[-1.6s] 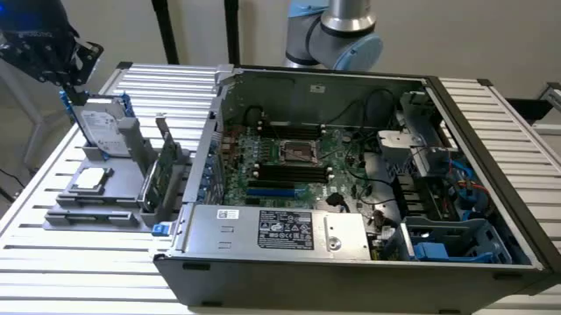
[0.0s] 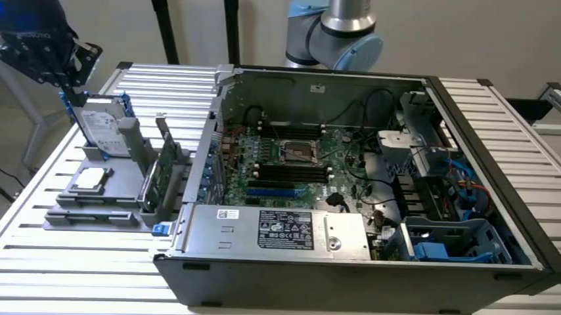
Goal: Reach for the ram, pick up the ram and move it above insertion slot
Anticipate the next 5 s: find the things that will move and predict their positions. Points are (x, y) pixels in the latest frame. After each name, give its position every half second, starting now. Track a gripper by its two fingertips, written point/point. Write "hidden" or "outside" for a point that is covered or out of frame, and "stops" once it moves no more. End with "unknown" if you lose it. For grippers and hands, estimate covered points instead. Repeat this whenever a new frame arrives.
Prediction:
gripper: (83, 103)/(82, 103) (77, 110)/(77, 110) (70, 121)/(69, 121) (62, 132)/(62, 132) (54, 144)/(54, 144) (51, 149)/(51, 149) stops

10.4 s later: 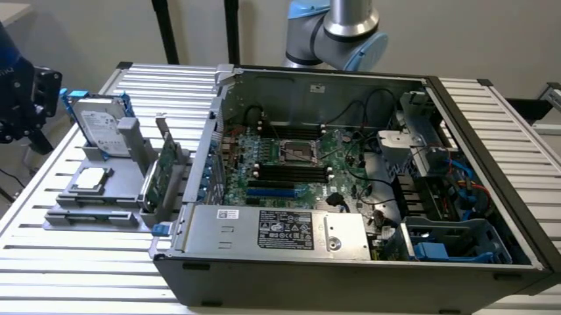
gripper: (46, 151)/(46, 151) (46, 152)/(46, 152) (46, 152)/(46, 152) (46, 152)/(46, 153) (47, 153)/(47, 153) (50, 154)/(50, 154) (52, 152)/(49, 156) (56, 148)/(46, 162) (60, 150)/(48, 168) (61, 155)/(50, 173) (63, 159)/(52, 177)

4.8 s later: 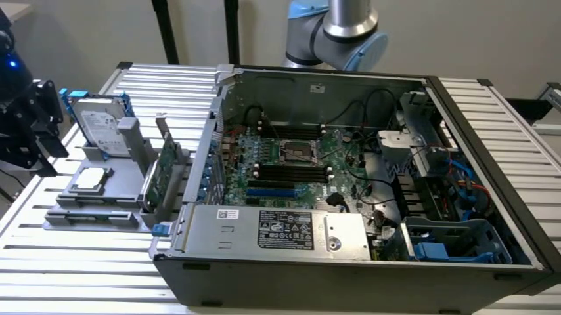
gripper: (62, 157)/(51, 175) (64, 162)/(54, 180) (67, 166)/(58, 184) (70, 170)/(61, 188) (74, 173)/(64, 190) (78, 175)/(68, 192) (81, 177)/(71, 195) (83, 181)/(74, 198) (85, 184)/(76, 202) (87, 188)/(78, 205) (89, 191)/(80, 208)

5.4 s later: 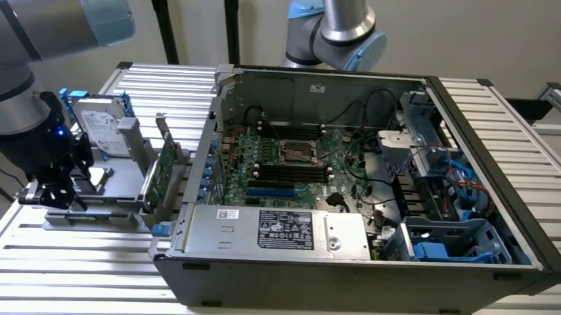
gripper: (90, 194)/(82, 211) (92, 198)/(83, 215) (93, 203)/(85, 220) (95, 207)/(86, 224) (96, 209)/(88, 226) (97, 209)/(89, 226) (98, 210)/(90, 227) (97, 212)/(91, 225) (95, 217)/(94, 220) stops

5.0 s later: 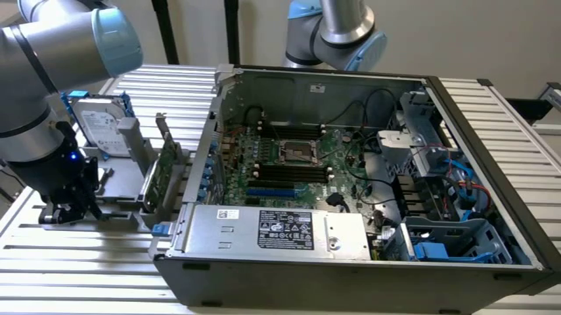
green RAM stick: (90, 216) (89, 215) (89, 215) (87, 211) (83, 207) (78, 200) (77, 191) (77, 181) (77, 171) (76, 161) (76, 155)
gripper: (95, 218)/(94, 219) (95, 218)/(94, 219) (94, 217)/(93, 219) (92, 214)/(91, 215) (89, 208)/(88, 210) (84, 201)/(83, 203) (79, 193)/(78, 194) (77, 184)/(76, 186) (80, 173)/(79, 175) (84, 162)/(83, 164) (89, 151)/(88, 153)

